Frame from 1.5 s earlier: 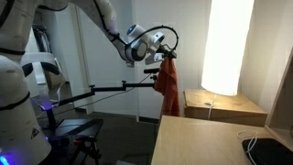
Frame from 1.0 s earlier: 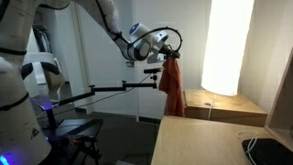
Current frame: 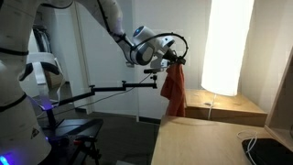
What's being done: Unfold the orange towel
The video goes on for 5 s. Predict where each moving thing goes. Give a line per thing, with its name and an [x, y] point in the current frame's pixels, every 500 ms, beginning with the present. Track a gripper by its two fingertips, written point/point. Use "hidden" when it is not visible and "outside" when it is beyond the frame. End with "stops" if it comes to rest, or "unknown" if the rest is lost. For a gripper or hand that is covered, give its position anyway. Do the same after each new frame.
orange towel: [175, 93] [178, 95] [182, 97] [185, 99] [187, 103] [190, 107] [192, 106] [193, 106] [201, 105] [209, 106] [214, 109]
gripper: [181, 66]/[181, 66] [184, 68]/[184, 68] [188, 70]/[188, 70] [193, 78]/[193, 78] [198, 89]/[198, 89] [198, 111]/[198, 111] [199, 92]/[199, 92] [199, 93]/[199, 93] [219, 86]/[219, 86] [234, 82]/[234, 82] [228, 96]/[228, 96]

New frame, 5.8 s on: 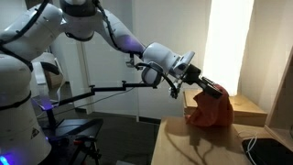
orange towel: [212, 109] [212, 108] [221, 109] [232, 116] [241, 133] [236, 140] [228, 143] [223, 144] stops
gripper: [225, 96]/[225, 96] [224, 98]/[224, 98] [242, 99]/[242, 99] [265, 110]/[265, 110] [289, 136]/[289, 136] outside outside outside outside outside outside

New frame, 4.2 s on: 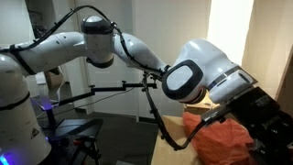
gripper: outside outside outside outside [272, 100]/[263, 84] [274, 77]/[261, 64] [270, 79]/[258, 66] [258, 76]/[246, 64] [259, 76]/[247, 64] [255, 71]/[243, 61] [229, 48]/[215, 42]

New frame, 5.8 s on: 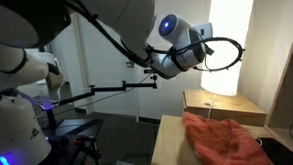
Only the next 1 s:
gripper: [210, 52]/[197, 43] [229, 56]/[214, 47] [239, 61]/[223, 50]

